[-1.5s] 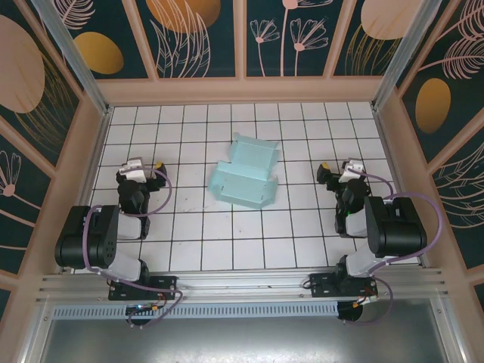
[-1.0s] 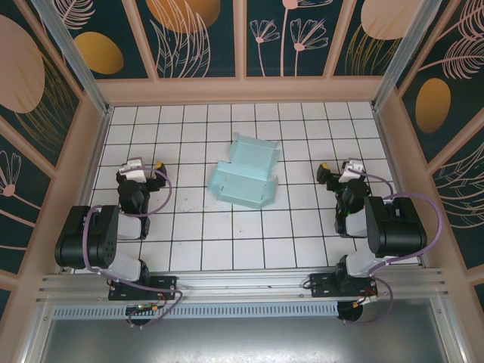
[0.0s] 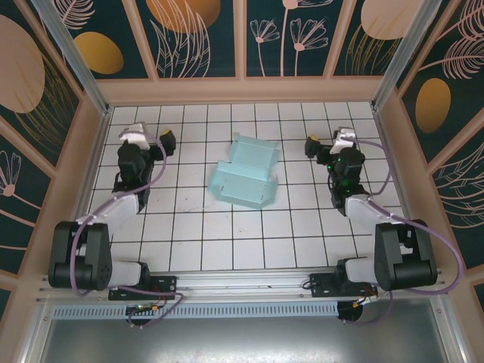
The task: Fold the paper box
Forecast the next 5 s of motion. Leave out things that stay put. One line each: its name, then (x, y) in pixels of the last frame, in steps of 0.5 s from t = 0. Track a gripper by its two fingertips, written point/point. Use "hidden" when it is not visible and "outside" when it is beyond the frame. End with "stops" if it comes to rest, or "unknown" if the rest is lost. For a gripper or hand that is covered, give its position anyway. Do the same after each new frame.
light blue paper box: (247, 173) (247, 173) (247, 173) (256, 175) (239, 179) (235, 180) (231, 180) (231, 180) (228, 176) (226, 181) (227, 186)
robot's left gripper: (141, 136)/(167, 131) (185, 143)/(207, 143) (197, 163)/(216, 162) (189, 163)/(211, 161) (180, 148)/(204, 147) (190, 152)/(211, 152) (195, 162)/(210, 160) (196, 164)/(209, 161) (188, 152)/(211, 151) (203, 141)/(220, 154) (213, 151)/(224, 166)
robot's right gripper: (313, 136)/(340, 139) (280, 147)/(302, 151) (264, 177)/(287, 182) (287, 187)/(291, 188) (274, 175)/(274, 175) (257, 160)/(264, 153) (277, 164)/(294, 169) (261, 187)/(268, 195) (269, 175)/(269, 175) (261, 163)/(261, 163) (259, 163)/(259, 163)

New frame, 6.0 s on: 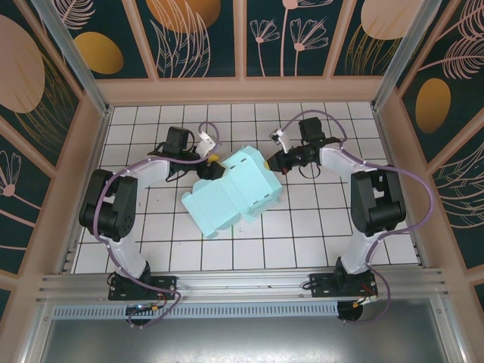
light blue paper box: (233, 191) (231, 191) (236, 189) (243, 190) (243, 183) (246, 173) (246, 172) (245, 171) (244, 169) stops
robot's left gripper: (218, 159)/(226, 169) (218, 154)/(223, 160) (222, 153)/(222, 153) (227, 155)/(227, 155) (223, 148)/(223, 148) (211, 134)/(223, 143) (226, 118)/(241, 135) (240, 125)/(250, 136) (244, 134)/(252, 142) (251, 135)/(258, 141) (240, 136)/(251, 147)
robot's right gripper: (265, 165)/(265, 165) (262, 167)/(262, 167) (261, 168)/(267, 163) (271, 167)/(279, 157) (271, 168)/(273, 165) (273, 164)/(274, 164) (269, 162)/(269, 161) (267, 162)/(268, 162) (266, 159)/(266, 159) (266, 159)/(266, 159) (274, 158)/(274, 157)

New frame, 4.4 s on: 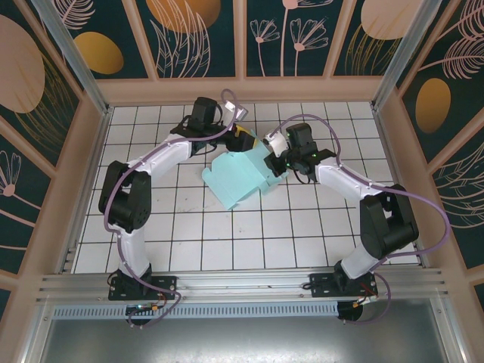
robot's left gripper: (250, 135)/(257, 142) (245, 136)/(256, 146) (230, 144)/(242, 153) (230, 149)/(242, 157) (238, 156)/(249, 164) (222, 144)/(234, 151) (218, 143)/(232, 150) (218, 146)/(231, 153) (218, 146)/(232, 153) (214, 144)/(229, 149) (215, 152)/(232, 161)
robot's right gripper: (266, 159)/(266, 159) (271, 159)/(272, 158) (273, 158)/(274, 158) (273, 159)/(273, 159) (273, 160)/(273, 160) (276, 158)/(277, 158) (273, 162)/(276, 162) (272, 158)/(278, 158) (277, 158)/(277, 158) (283, 158)/(283, 158) (281, 155)/(281, 155)

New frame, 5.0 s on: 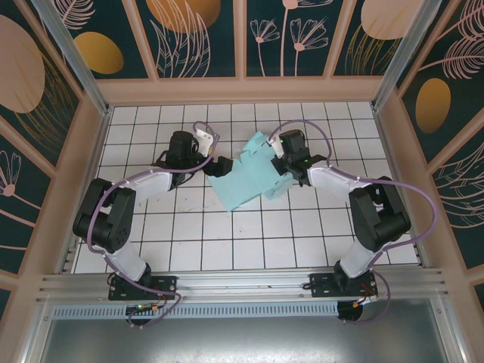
light blue paper box: (251, 172) (251, 172) (250, 173) (248, 173) (244, 173) (244, 174) (243, 175) (242, 176) (241, 175) (240, 173) (237, 181)
robot's left gripper: (215, 152)/(232, 161) (210, 148)/(227, 155) (208, 149)/(226, 155) (206, 148)/(224, 154) (201, 150)/(219, 155) (210, 148)/(221, 150) (216, 168)/(220, 166) (215, 168)/(219, 165) (214, 164)/(220, 159) (213, 149)/(222, 145) (216, 141)/(227, 145)
robot's right gripper: (281, 155)/(281, 155) (277, 151)/(277, 151) (271, 155)/(271, 155) (268, 154)/(268, 154) (259, 155)/(259, 155) (258, 155)/(258, 155) (258, 154)/(258, 154) (258, 156)/(258, 156) (256, 156)/(256, 156) (257, 153)/(257, 153) (258, 158)/(258, 158)

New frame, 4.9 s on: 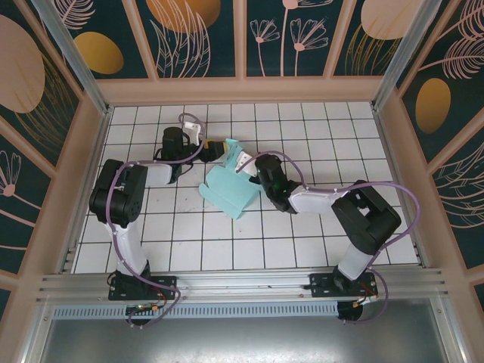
light blue paper box: (237, 179) (236, 187) (236, 189) (236, 187) (237, 185) (238, 182) stops
robot's left gripper: (215, 143)/(225, 145) (216, 142)/(225, 148) (214, 145)/(222, 151) (219, 155)/(224, 161) (220, 159)/(224, 164) (220, 159)/(224, 165) (219, 159)/(224, 165) (222, 164)/(226, 169) (224, 166)/(228, 170) (225, 164)/(230, 168) (226, 163)/(229, 165)

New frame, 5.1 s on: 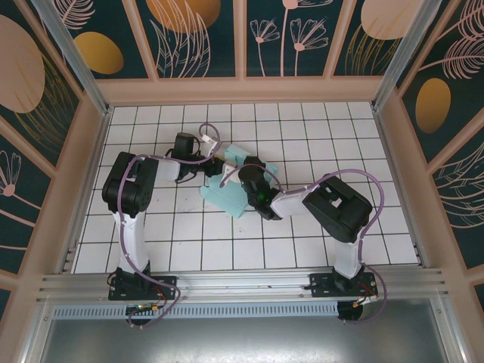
light blue paper box: (237, 180) (239, 179) (241, 176) (240, 177) (238, 179) (235, 180) (232, 181) (232, 180) (233, 179) (234, 174) (233, 171)
robot's left gripper: (226, 163)/(229, 165) (226, 161)/(229, 163) (224, 162)/(227, 164) (223, 164)/(226, 166) (223, 163)/(227, 165) (223, 162)/(228, 164) (230, 159)/(230, 159) (228, 157)/(232, 159) (231, 160)/(231, 160) (231, 149)/(232, 149) (231, 148)/(231, 148)
robot's right gripper: (250, 157)/(250, 157) (232, 169)/(241, 152) (249, 127)/(266, 120) (232, 142)/(246, 141) (231, 150)/(239, 149) (229, 152)/(236, 151) (227, 153)/(235, 152) (228, 153)/(236, 152) (228, 151)/(237, 150) (249, 131)/(260, 131) (237, 144)/(245, 144)

